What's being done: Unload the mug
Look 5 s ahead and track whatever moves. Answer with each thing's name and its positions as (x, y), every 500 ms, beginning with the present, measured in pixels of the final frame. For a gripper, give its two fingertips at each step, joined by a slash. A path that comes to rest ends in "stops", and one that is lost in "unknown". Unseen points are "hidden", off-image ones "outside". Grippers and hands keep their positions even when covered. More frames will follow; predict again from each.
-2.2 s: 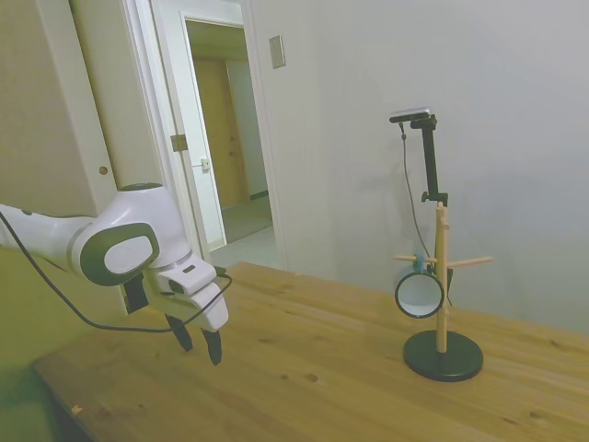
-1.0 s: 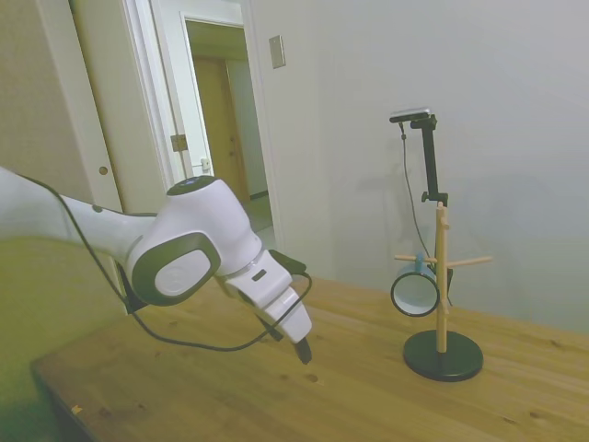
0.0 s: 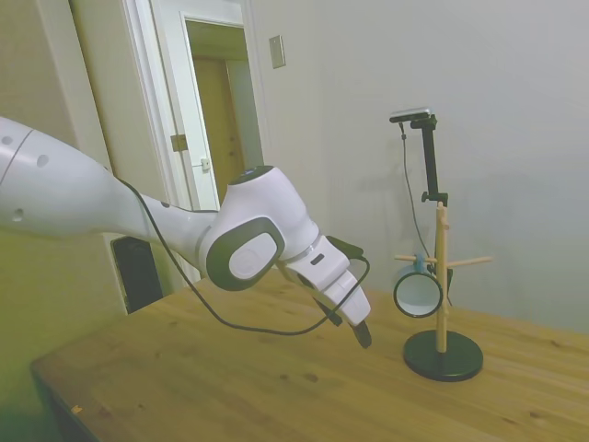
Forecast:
blue enamel mug: (418, 289) (416, 288) (416, 288) (414, 287) (416, 288) (416, 288) (415, 287) (414, 284) (414, 280) (405, 275) (401, 269)
gripper: (368, 343)/(341, 323) (393, 341)/(363, 322) (396, 312)/(365, 297) (410, 295)/(378, 282) (420, 295)/(386, 284) (420, 295)/(387, 285) (413, 293)/(393, 287) (404, 289)/(401, 288) (402, 281)/(402, 281) (392, 275)/(392, 275) (387, 270)/(387, 270)

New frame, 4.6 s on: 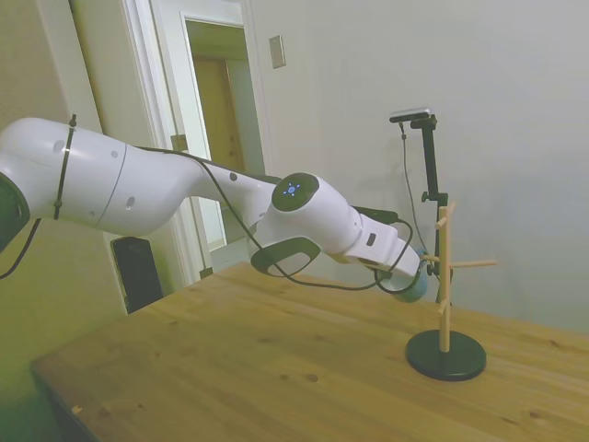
blue enamel mug: (402, 274) (400, 268) (394, 268) (383, 269) (358, 277) (329, 302) (302, 336) (302, 361) (309, 365) stops
gripper: (389, 275)/(389, 275) (387, 268)/(387, 268) (381, 275)/(381, 275) (371, 272)/(371, 272) (344, 281)/(344, 281) (316, 304)/(316, 304) (290, 338)/(290, 338) (284, 357)/(284, 357) (302, 364)/(302, 364) (302, 364)/(301, 364) (308, 360)/(293, 356)

